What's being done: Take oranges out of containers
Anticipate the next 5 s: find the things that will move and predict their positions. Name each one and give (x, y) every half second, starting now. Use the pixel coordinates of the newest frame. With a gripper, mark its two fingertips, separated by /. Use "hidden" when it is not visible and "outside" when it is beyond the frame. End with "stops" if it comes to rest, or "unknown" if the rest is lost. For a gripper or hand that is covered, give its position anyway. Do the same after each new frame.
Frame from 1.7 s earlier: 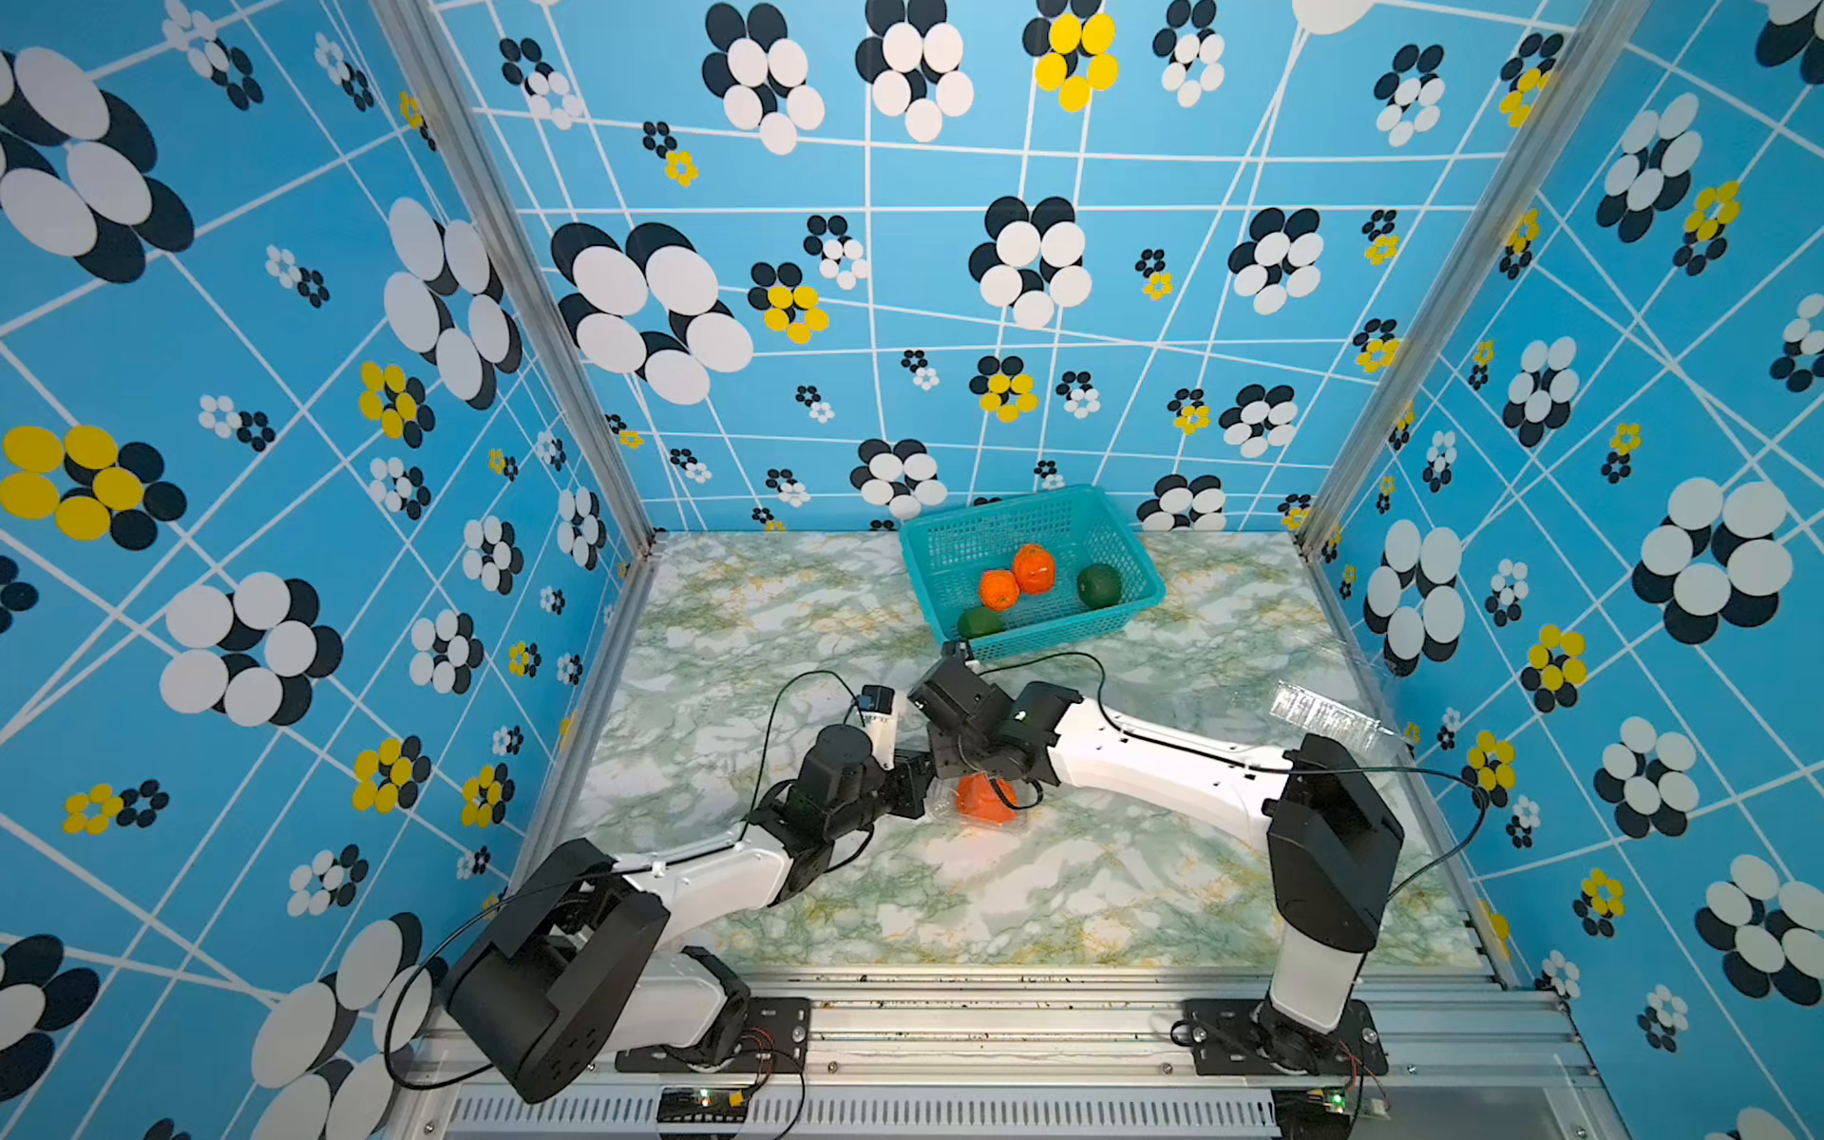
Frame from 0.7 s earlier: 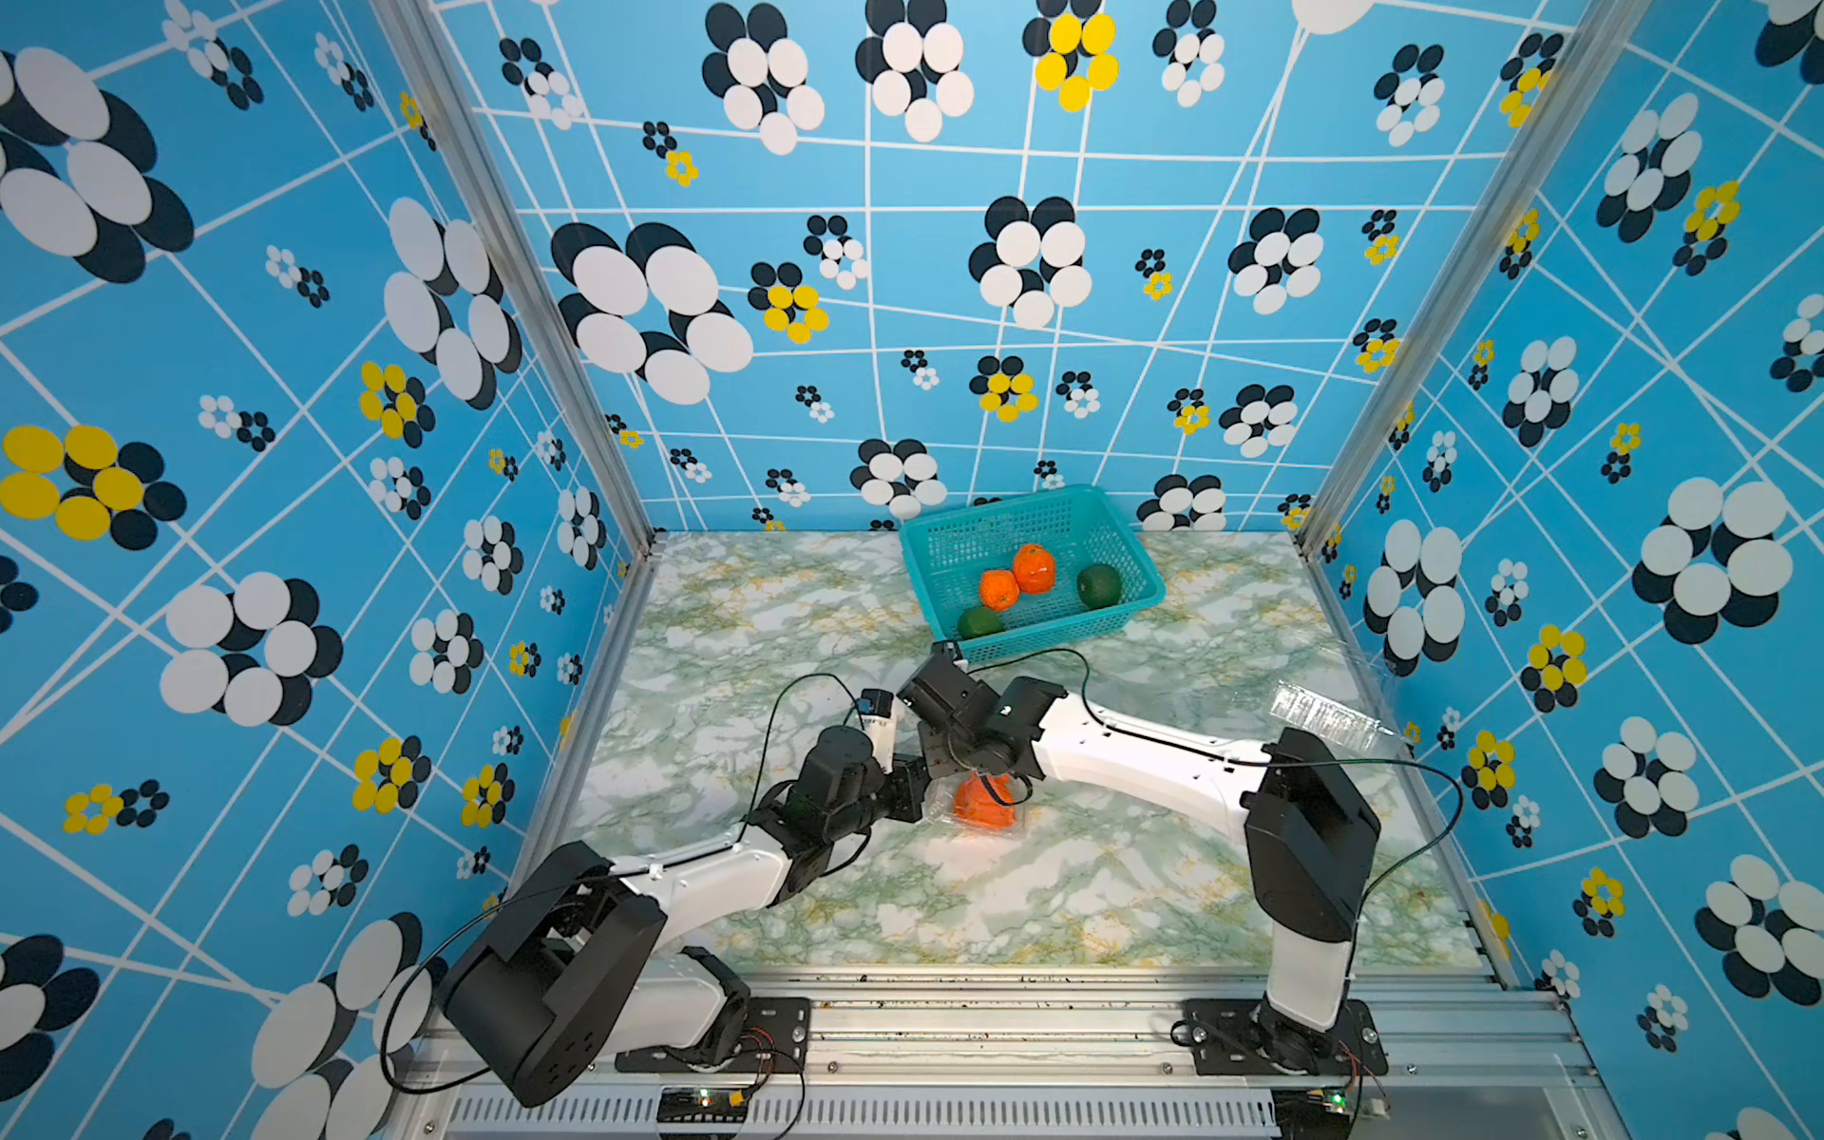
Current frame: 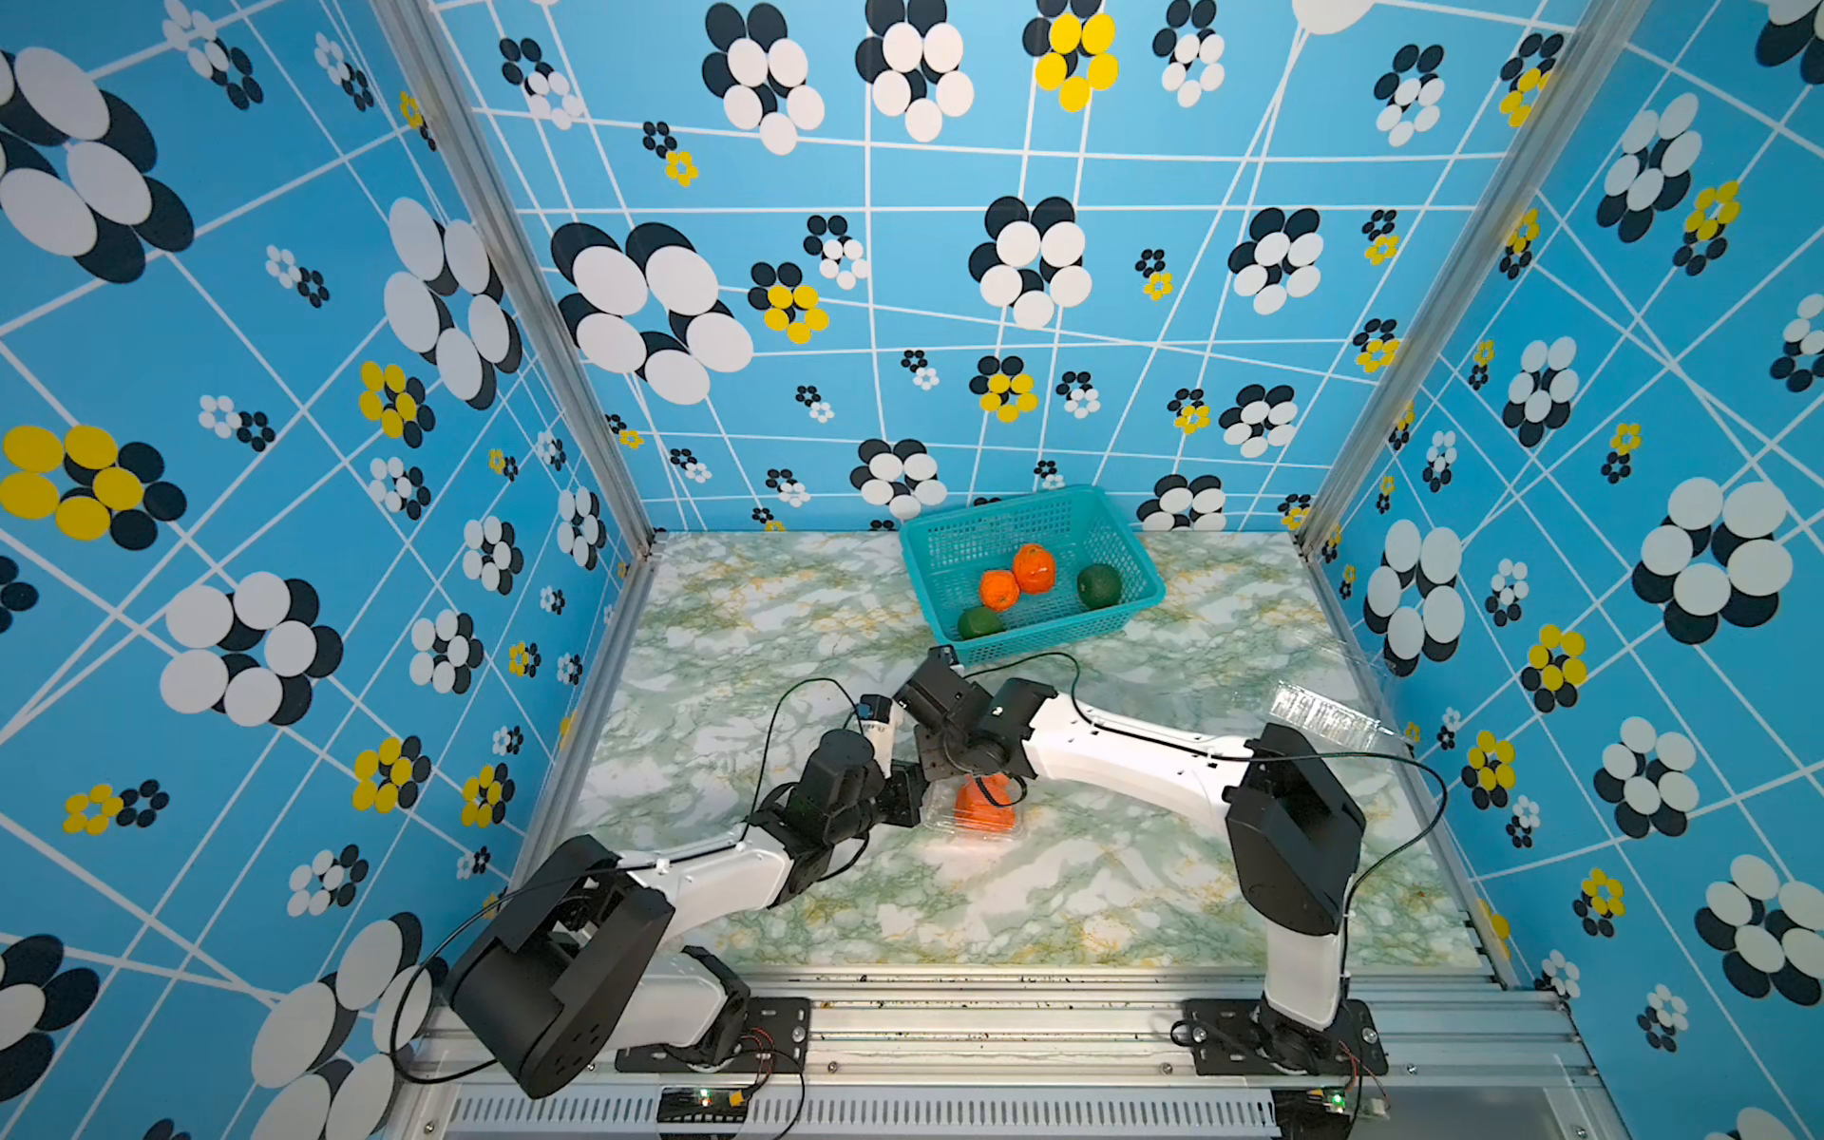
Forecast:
orange: (983, 804) (975, 808) (961, 804) (952, 806) (954, 814) (950, 807) (945, 799) (940, 792) stops
clear plastic clamshell container: (977, 792) (971, 794) (962, 792) (958, 794) (957, 800) (953, 793) (948, 784) (946, 775) (943, 764) stops
robot's left gripper: (934, 772)/(935, 772) (933, 780)/(934, 780) (928, 764)/(929, 765) (924, 766)/(925, 766) (921, 770)/(922, 770) (922, 761)/(924, 762) (927, 758)/(928, 758) (919, 751)/(921, 751) (889, 741)/(890, 741) (889, 744)/(897, 744) (863, 733)/(918, 735)
robot's right gripper: (930, 751)/(956, 746) (920, 758)/(946, 753) (920, 742)/(947, 738) (925, 742)/(940, 740) (926, 749)/(946, 747) (931, 759)/(954, 756) (943, 753)/(943, 753) (947, 746)/(947, 746) (982, 741)/(982, 741) (1023, 741)/(1066, 739) (1034, 725)/(1102, 720)

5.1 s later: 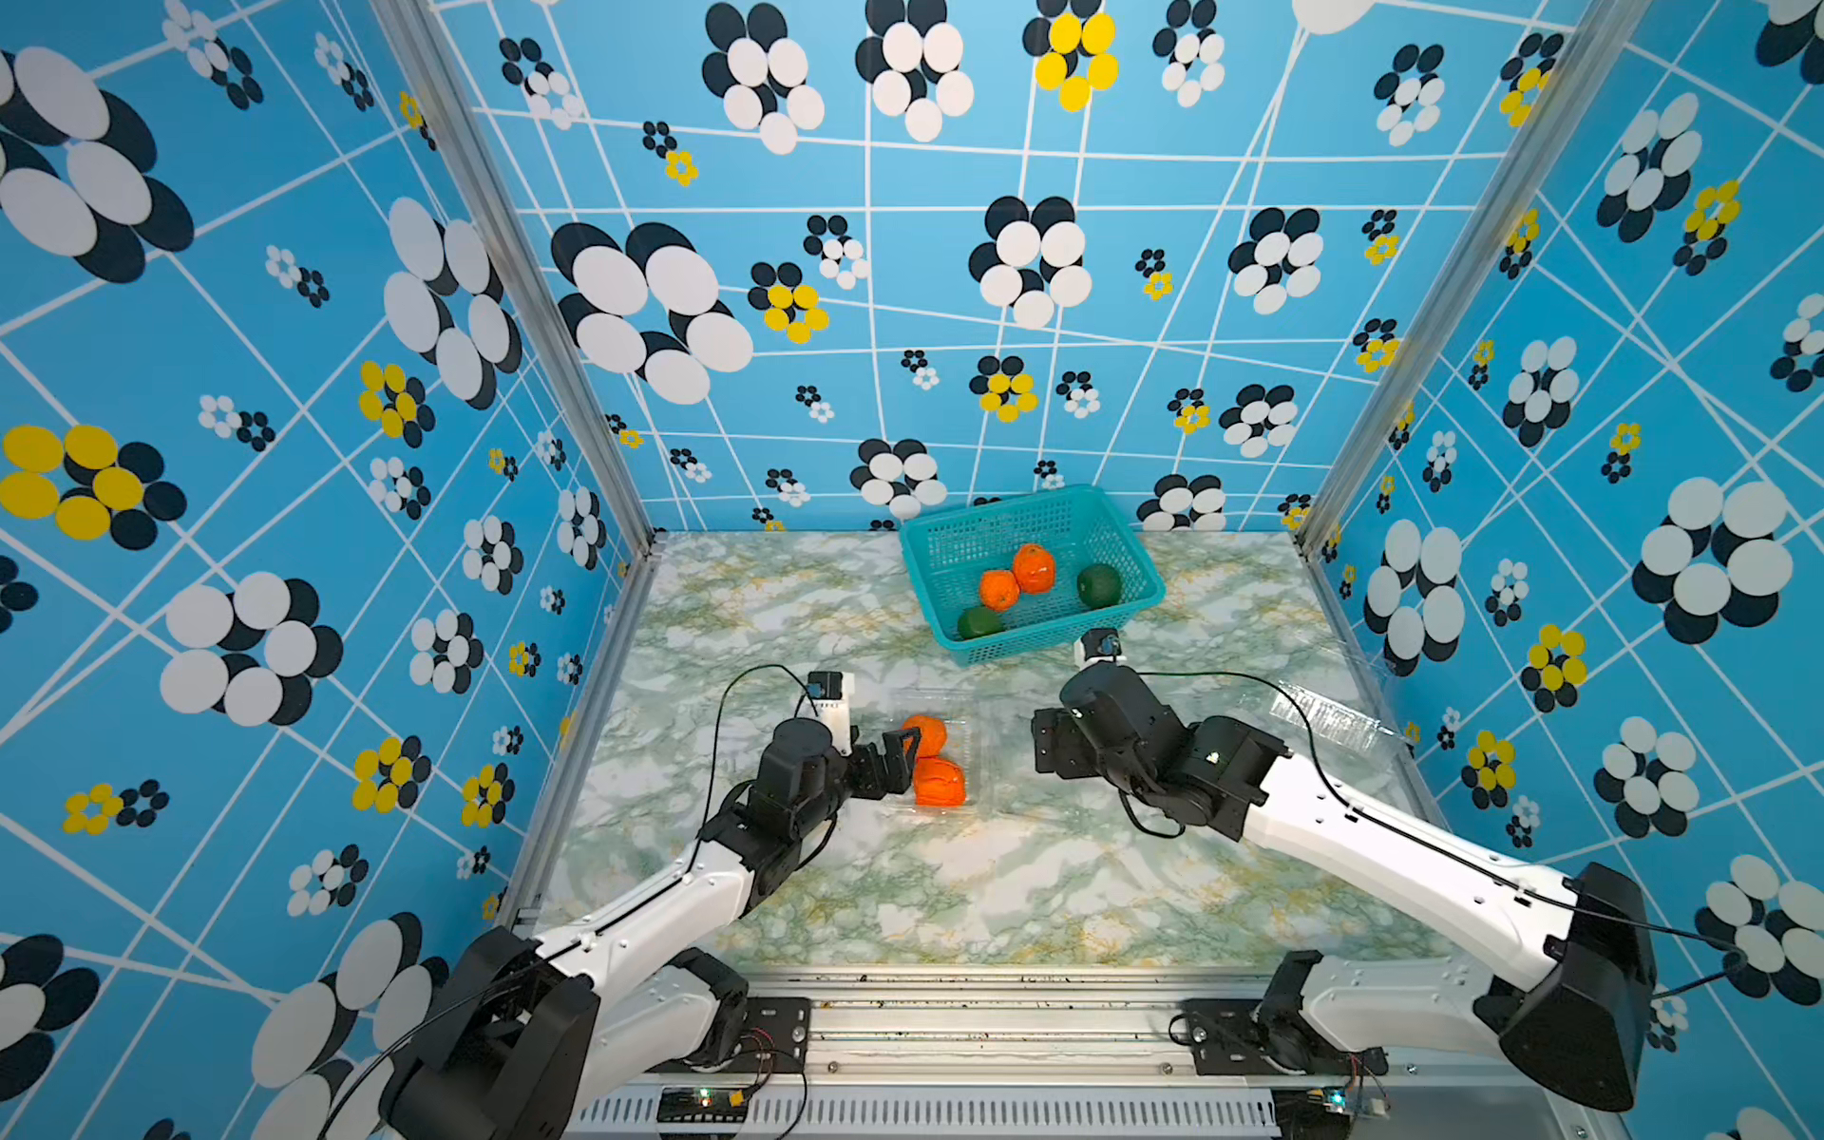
orange: (923, 735) (929, 735) hidden hidden hidden (1037, 590) stops
robot's right gripper: (1035, 725)/(1103, 720) (965, 733)/(1025, 729) (911, 728)/(966, 722) (908, 741)/(955, 735) (917, 743)/(954, 738) (921, 713)/(957, 710) (971, 601)/(1006, 605) (1006, 566)/(1057, 576) (993, 653)/(1044, 656) (951, 738)/(995, 735) (925, 767)/(966, 761)

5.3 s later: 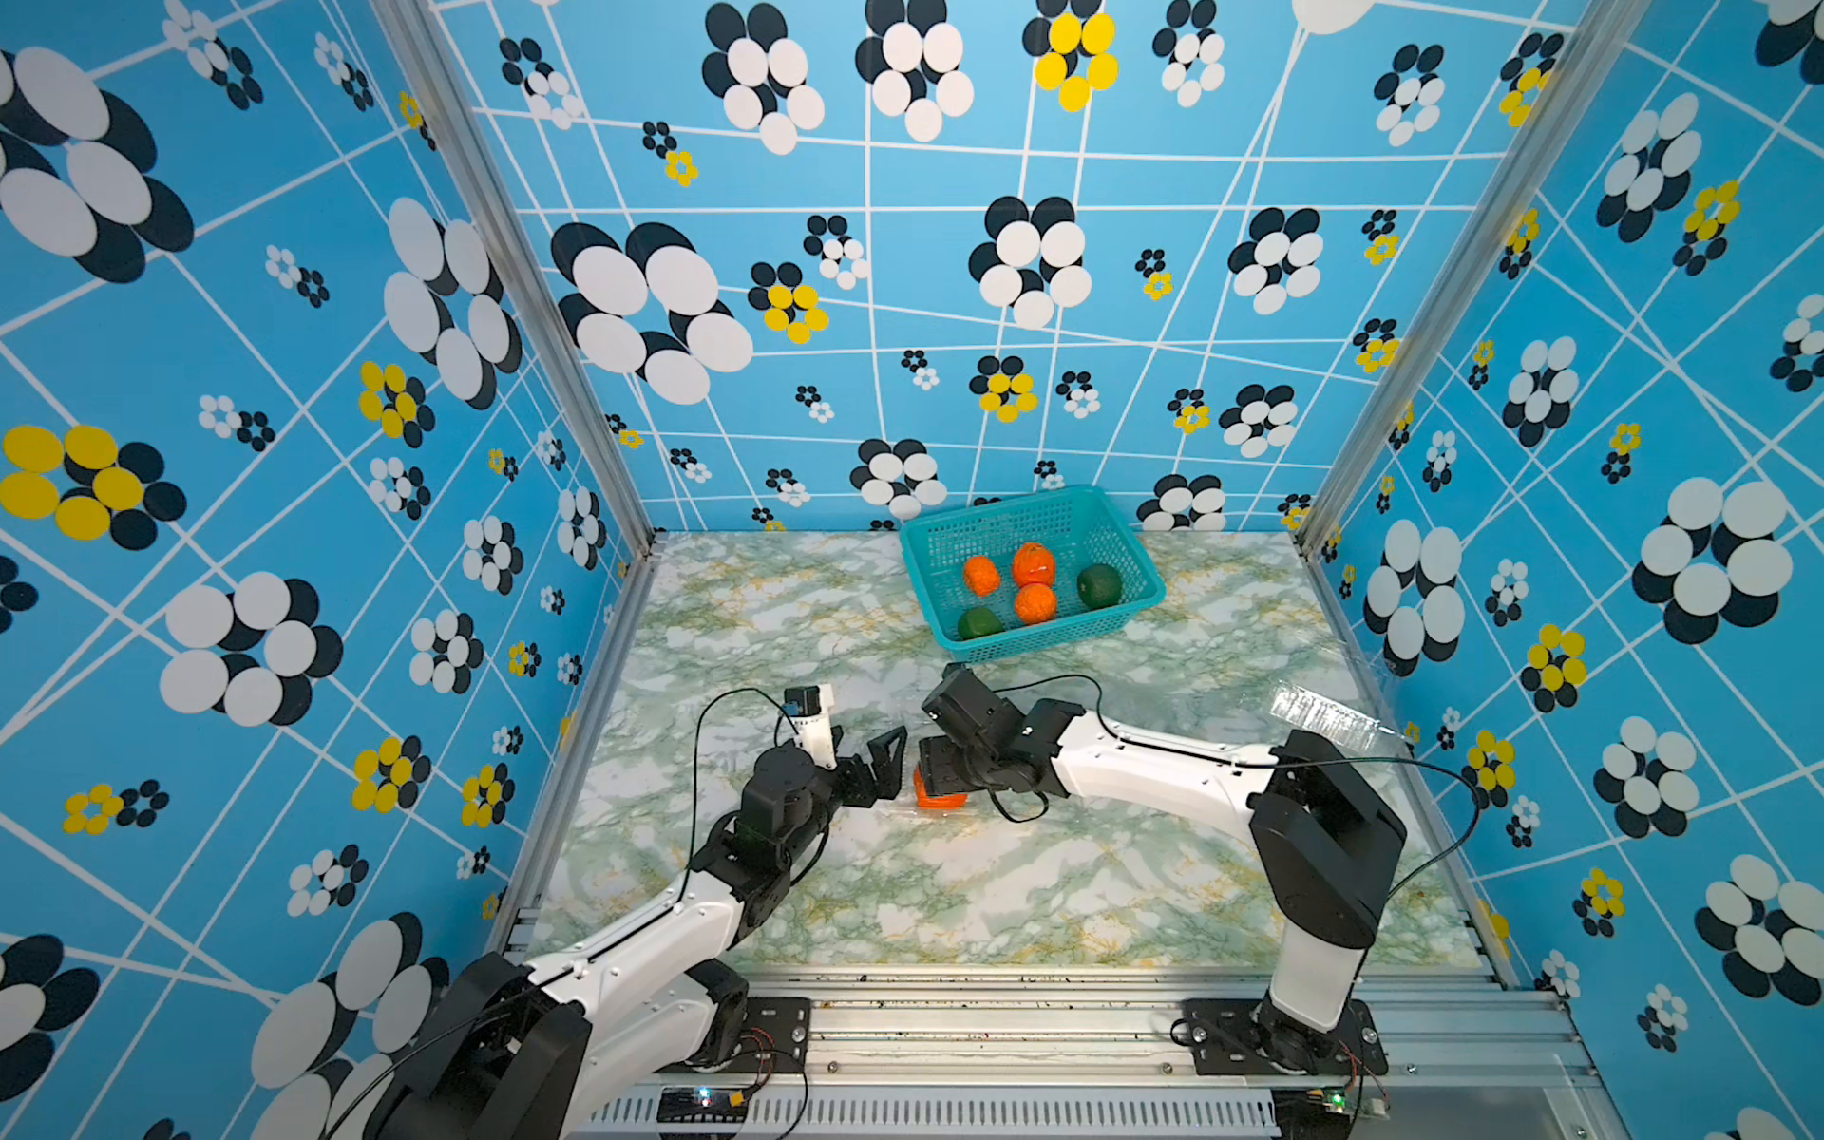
orange: (938, 781) (938, 781) (926, 781) (965, 688) (1004, 594) (1008, 589) (980, 596) stops
robot's left gripper: (842, 730)/(904, 731) (840, 730)/(902, 730) (840, 730)/(902, 730) (840, 732)/(902, 732) (839, 733)/(900, 732) (838, 735)/(900, 734) (837, 735)/(900, 734) (834, 735)/(897, 735) (834, 727)/(899, 731) (811, 712)/(874, 711) (744, 675)/(806, 661)
robot's right gripper: (921, 769)/(967, 763) (913, 782)/(959, 774) (915, 773)/(949, 767) (943, 719)/(975, 716) (1000, 590)/(1029, 594) (1010, 550)/(1057, 557) (1075, 594)/(1130, 598) (1231, 688)/(1295, 710) (1223, 681)/(1291, 701) (1216, 687)/(1285, 705) (1204, 685)/(1273, 698)

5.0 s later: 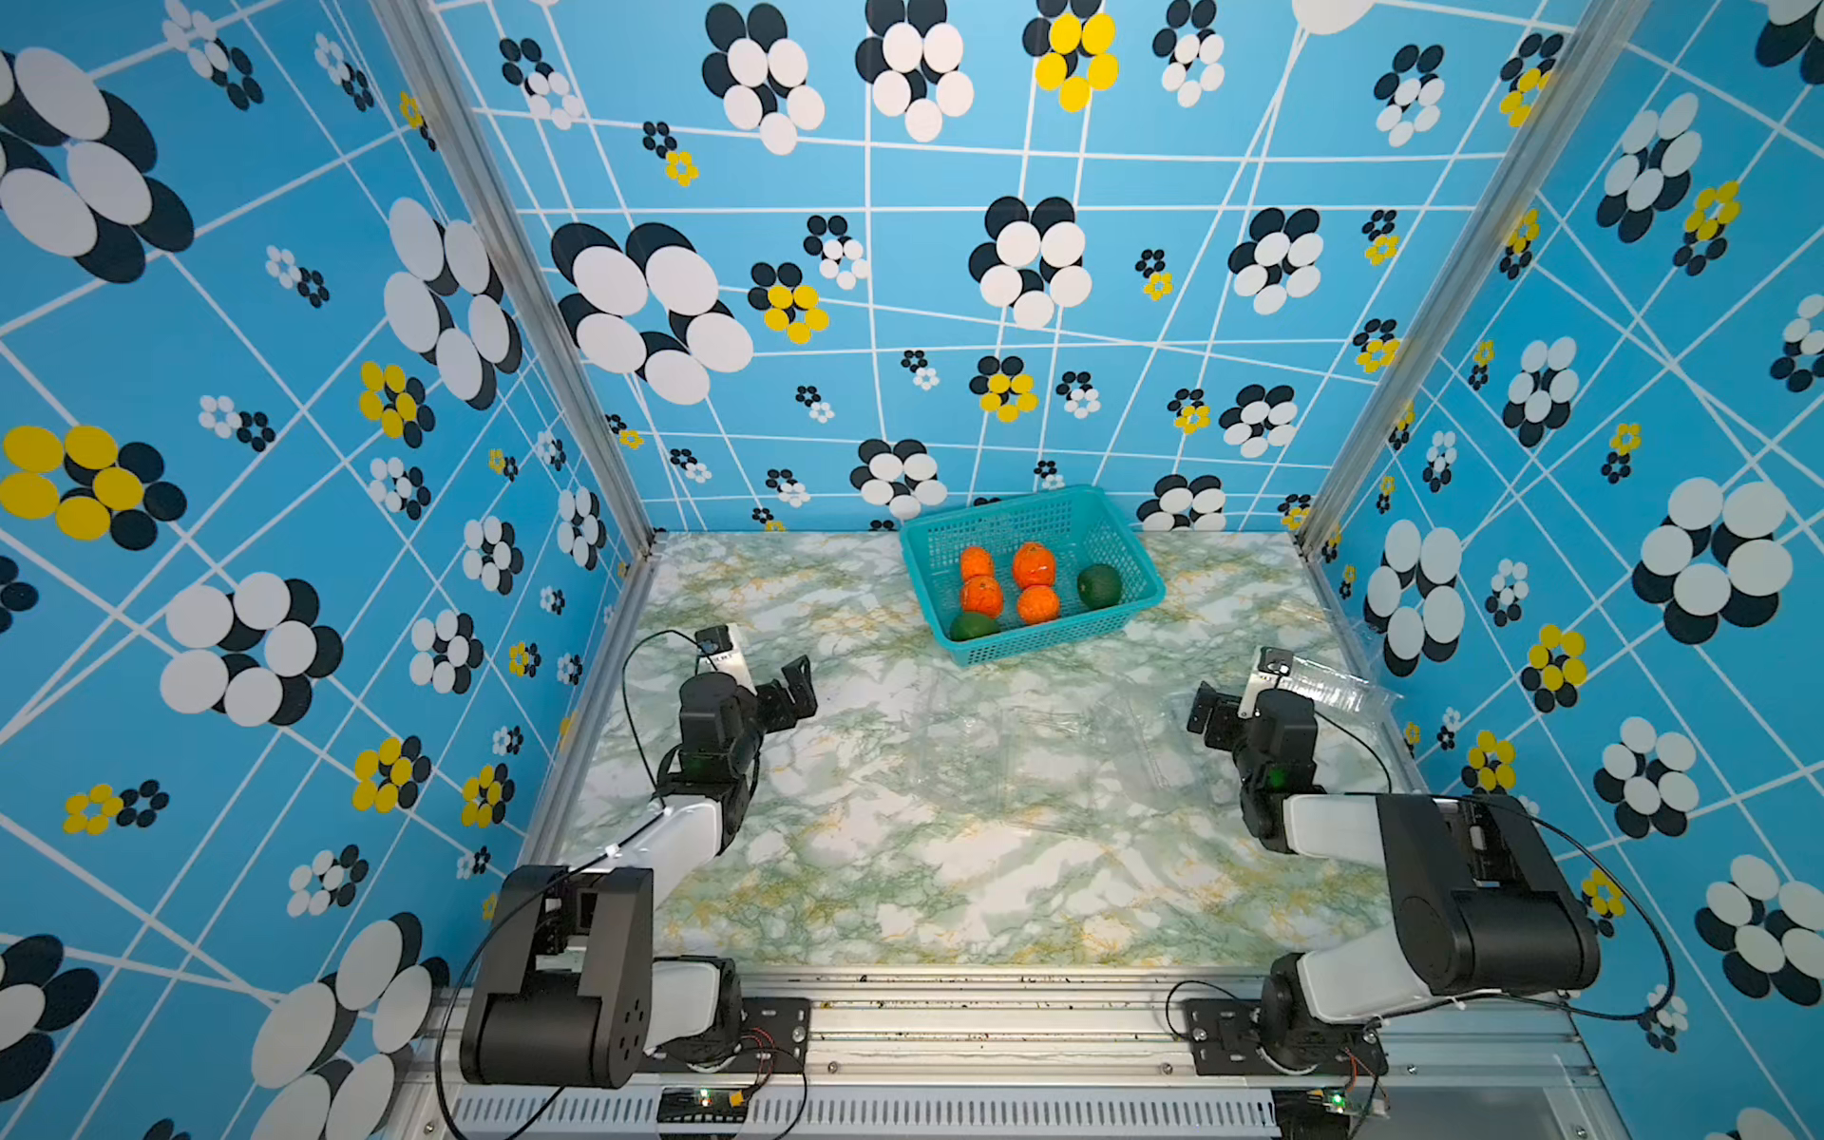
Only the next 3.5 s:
robot's left gripper: (744, 675)/(806, 661) (714, 672)/(784, 663) (717, 700)/(787, 694) (719, 702)/(787, 697) (724, 688)/(792, 685) stops

